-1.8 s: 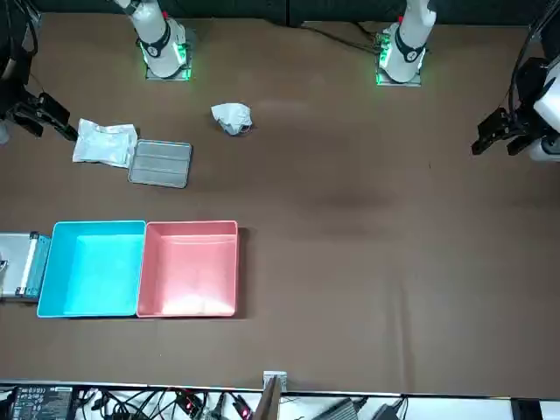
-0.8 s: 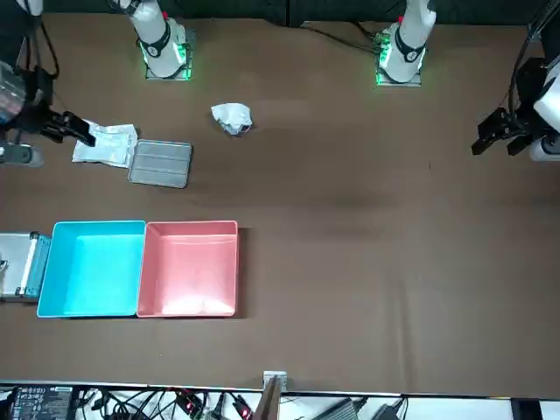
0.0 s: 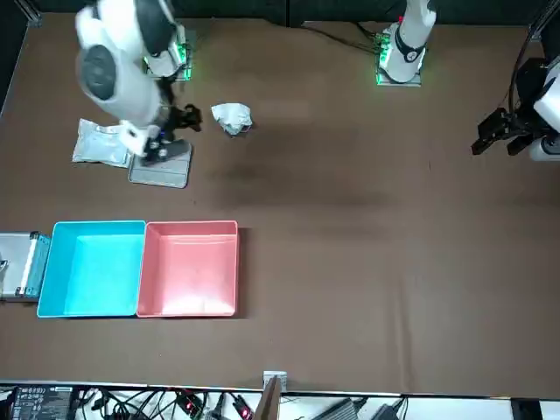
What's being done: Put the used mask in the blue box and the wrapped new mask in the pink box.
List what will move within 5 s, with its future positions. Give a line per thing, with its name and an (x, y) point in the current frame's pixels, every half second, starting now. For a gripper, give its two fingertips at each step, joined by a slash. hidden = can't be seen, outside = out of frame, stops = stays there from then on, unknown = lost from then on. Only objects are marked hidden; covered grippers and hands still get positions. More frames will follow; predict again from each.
crumpled used mask: (232, 118) (232, 118) (232, 118) (232, 118) (231, 122) (229, 133) (208, 149) (166, 178) (128, 224) (111, 258) (101, 271)
left gripper: (197, 130)/(200, 127) (222, 114)/(233, 107) (226, 116)/(240, 109) (225, 121)/(236, 116) (228, 125)/(232, 123) (226, 134)/(230, 131) (203, 146)/(206, 142) (155, 172)/(156, 167) (115, 217)/(115, 211) (100, 250)/(101, 245) (93, 264)/(94, 258)

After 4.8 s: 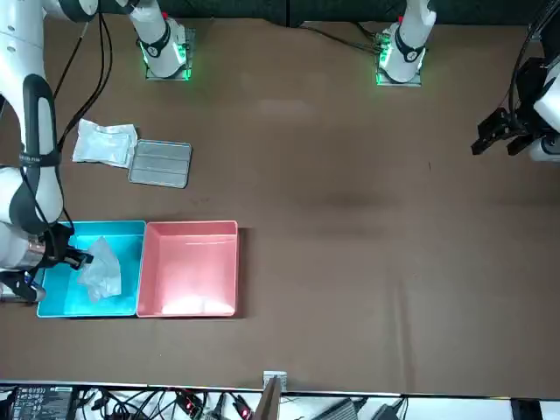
left gripper: (91, 262)/(93, 257) (96, 268)/(98, 261) (94, 250)/(97, 243) (103, 212)/(106, 204) (123, 181)/(125, 172) (134, 155)/(136, 146) (103, 141)/(104, 130) (97, 139)/(97, 129) (105, 141)/(105, 131) (112, 143)/(112, 134) (110, 143)/(110, 135)

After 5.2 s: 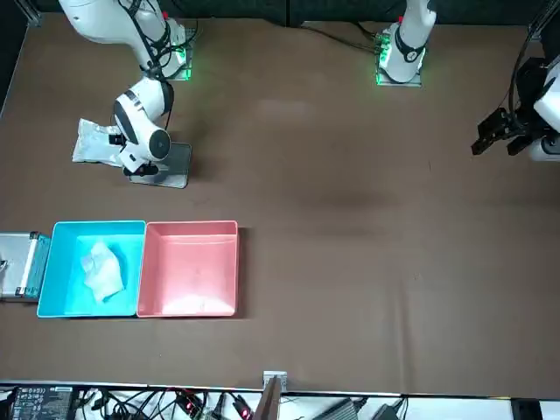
wrapped new mask: (105, 144) (99, 144) (92, 143) (92, 143) (94, 143) hidden (107, 131) (96, 138) (113, 179) (134, 240) (145, 260)
ribbed grey lid: (160, 164) (155, 161) (150, 158) stops
left gripper: (109, 144)/(109, 135) (108, 144)/(108, 137) (108, 144)/(108, 138) (104, 143)/(104, 138) (95, 139)/(95, 135) (93, 133)/(94, 128) (101, 112)/(104, 108) (89, 108)/(93, 106) (96, 155)/(100, 151) (122, 217)/(126, 213) (137, 244)/(141, 239)

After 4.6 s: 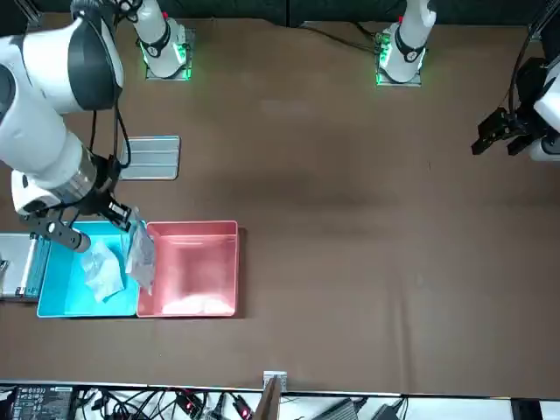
wrapped new mask: (138, 251) (146, 262) (166, 260) (175, 263) (183, 269) (189, 272) stops
left gripper: (127, 228)/(131, 224) (139, 247)/(143, 242) (167, 251)/(172, 248) (183, 253)/(188, 249) (190, 250)/(196, 245) (179, 242)/(184, 234) (144, 222)/(149, 212) (108, 194)/(112, 186) (86, 171)/(90, 164) (79, 151)/(82, 145) (75, 135)/(79, 129)

